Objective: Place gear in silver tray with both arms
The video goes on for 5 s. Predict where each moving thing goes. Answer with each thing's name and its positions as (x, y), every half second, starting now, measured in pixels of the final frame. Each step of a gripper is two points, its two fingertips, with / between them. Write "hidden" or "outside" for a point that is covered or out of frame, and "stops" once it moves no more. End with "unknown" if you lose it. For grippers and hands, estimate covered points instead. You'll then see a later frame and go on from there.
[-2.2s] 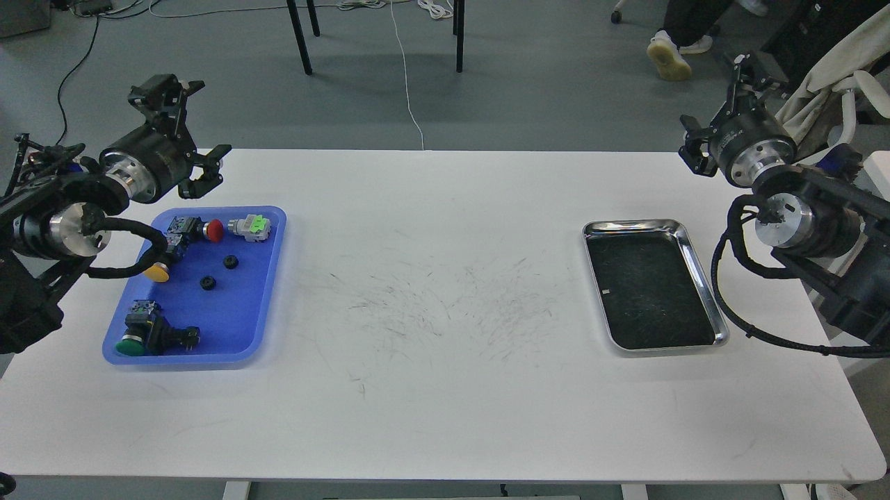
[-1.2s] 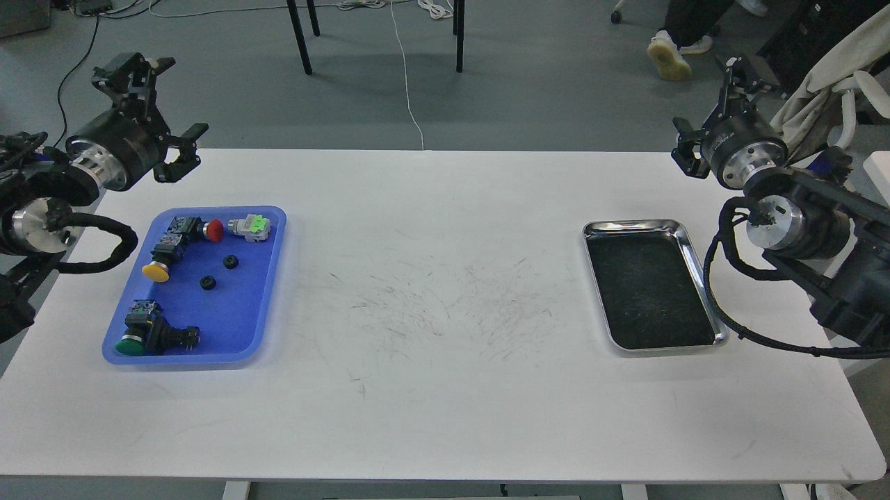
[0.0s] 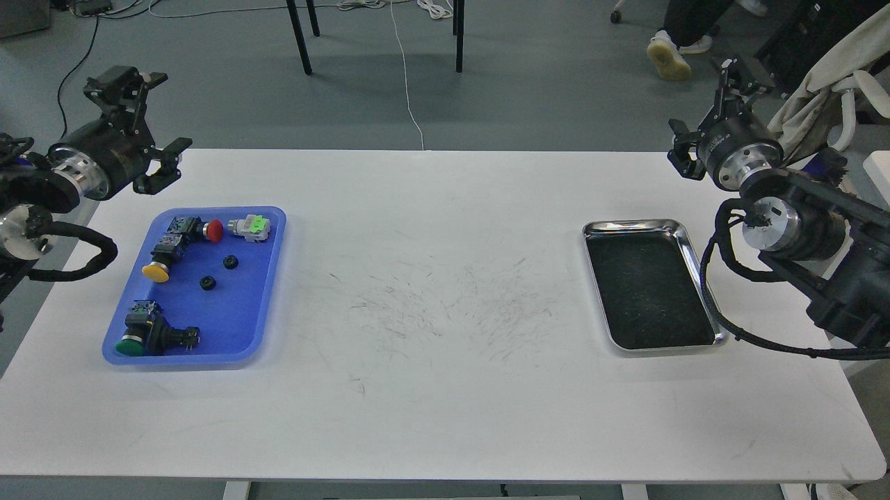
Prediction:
robot's left gripper: (167, 80)/(193, 139) (127, 80)/(153, 140) (122, 78)/(153, 138) (160, 130)/(145, 180) (153, 136)/(117, 174) (201, 139)/(147, 143) (235, 191)/(182, 175) (256, 228)/(217, 214) (251, 252)/(213, 236) (253, 259)/(216, 244) (261, 268)/(228, 252)
robot's right gripper: (718, 61)/(679, 117) (717, 63)/(678, 119) (720, 65)/(681, 121) (717, 68)/(679, 124) (715, 69)/(678, 125) (708, 76)/(672, 131) (701, 80)/(666, 134) (700, 81)/(666, 136) (700, 84)/(666, 138) (700, 86)/(666, 140) (700, 91)/(667, 145)

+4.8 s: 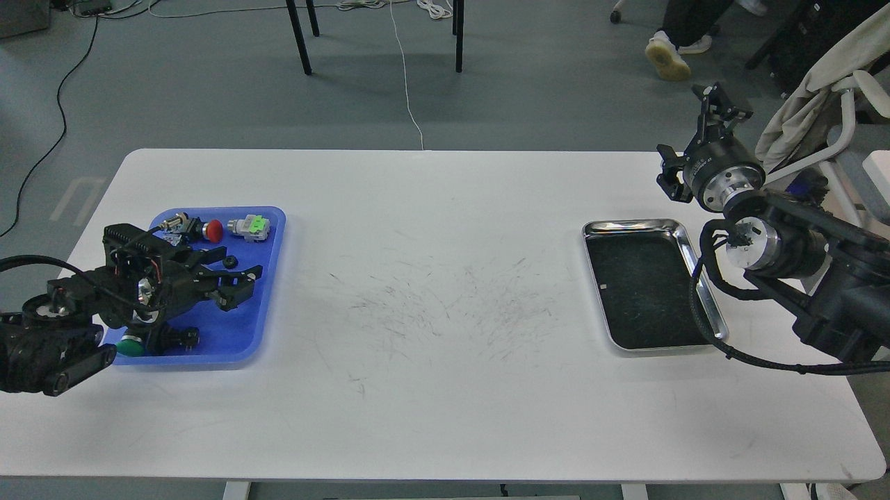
robot's left gripper: (262, 269)/(229, 253) (257, 263)/(225, 247) (255, 261)/(228, 248) (256, 265)/(234, 255) (252, 264)/(237, 257) (225, 255)/(218, 253) (214, 248)/(210, 247) (189, 220)/(187, 220) (214, 174)/(213, 174) (377, 168)/(376, 168) (457, 222)/(456, 222)
robot's right gripper: (700, 89)/(666, 143) (701, 91)/(668, 145) (703, 92)/(670, 146) (704, 92)/(670, 146) (704, 96)/(670, 149) (702, 96)/(670, 150) (703, 100)/(670, 153) (704, 101)/(672, 154) (703, 102)/(672, 155) (708, 98)/(677, 151) (724, 74)/(690, 130)

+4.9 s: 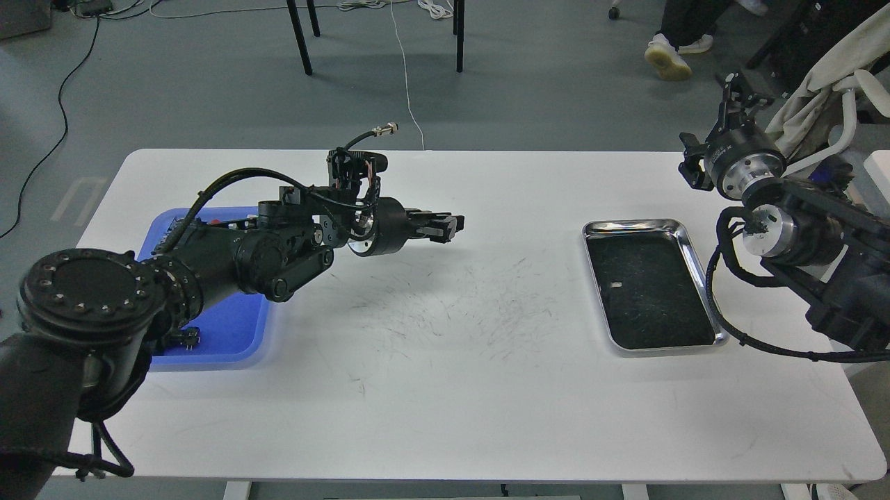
robot's left gripper: (459, 217)/(458, 217) (455, 244)/(453, 243) (501, 276)/(500, 275) (511, 293)/(508, 293) (520, 298)/(516, 296) (524, 297)/(514, 294) (527, 296)/(510, 291) (532, 274)/(511, 271) (518, 157)/(486, 170) (391, 52)/(376, 93) (258, 16)/(270, 74)
robot's right gripper: (723, 78)/(689, 132) (726, 66)/(692, 122) (729, 64)/(694, 121) (727, 66)/(693, 122) (727, 67)/(693, 123) (729, 68)/(695, 124) (728, 68)/(695, 124) (729, 69)/(696, 125) (719, 72)/(694, 129) (661, 96)/(660, 155) (628, 132)/(657, 175)

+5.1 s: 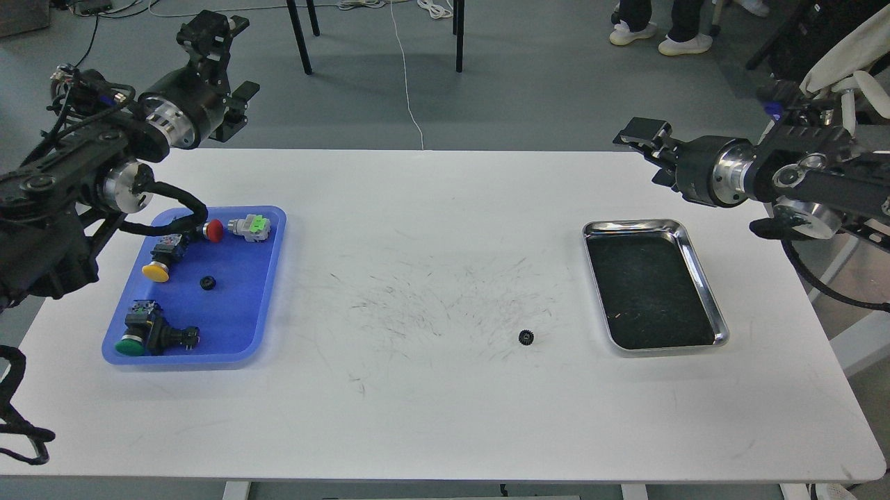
robot's left gripper: (245, 21)/(258, 81) (214, 21)/(235, 83) (203, 26)/(222, 87) (202, 29)/(221, 89) (195, 28)/(214, 88) (196, 33)/(215, 93) (196, 40)/(214, 100) (196, 45)/(214, 104) (196, 52)/(214, 110) (200, 54)/(218, 112) (203, 57)/(220, 115)
robot's right gripper: (624, 138)/(658, 175) (560, 193)/(608, 186) (504, 270)/(536, 237) (515, 332)/(533, 293) (509, 354)/(524, 319) (524, 354)/(535, 328) (527, 348)/(535, 329) (528, 339)/(528, 338) (545, 274)/(545, 274) (635, 274)/(635, 274) (648, 311)/(649, 310)

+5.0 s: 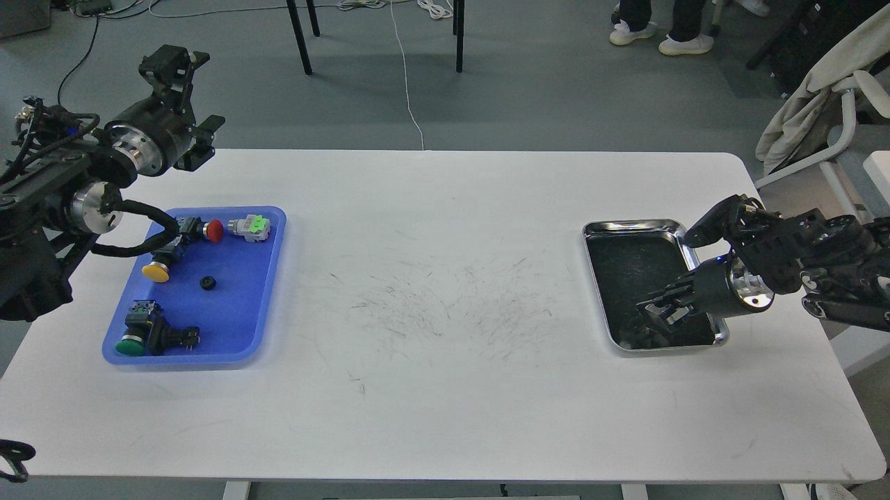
robot's left gripper: (203, 57)/(220, 115) (204, 59)/(221, 117) (194, 59)/(212, 118) (243, 92)/(237, 143) (262, 179)/(228, 204) (233, 240)/(186, 243) (237, 269)/(197, 262) (227, 286)/(193, 273) (239, 285)/(208, 274) (238, 284)/(217, 276) (238, 292)/(227, 287)
robot's right gripper: (649, 311)/(650, 310) (639, 310)/(662, 289) (594, 213)/(631, 200) (620, 52)/(641, 83) outside/(722, 33) outside/(732, 42) outside/(733, 41) outside/(731, 45) outside/(729, 55) (746, 2)/(728, 60) (745, 11)/(728, 68)

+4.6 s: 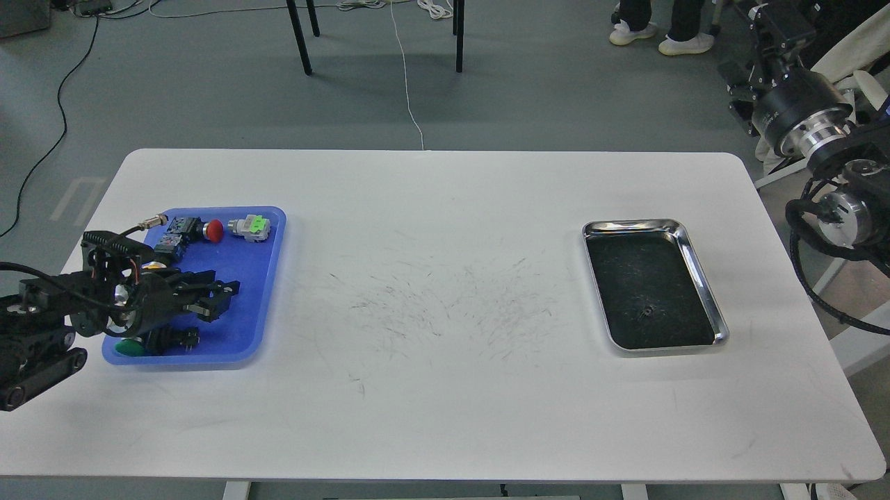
robot's left gripper: (239, 285)/(219, 277) (237, 293)/(227, 288) (225, 282)/(216, 279) (228, 203)/(225, 201) (345, 173)/(343, 172) (509, 268)/(507, 266) (499, 289)/(497, 287) (504, 291)/(501, 288) (510, 288)/(500, 282) (513, 291)/(496, 280) (520, 264)/(499, 254)
robot's right gripper: (745, 5)/(728, 62) (745, 13)/(728, 69) (744, 13)/(727, 69) (742, 17)/(726, 73) (743, 14)/(727, 70) (734, 19)/(719, 74) (736, 24)/(723, 79) stops

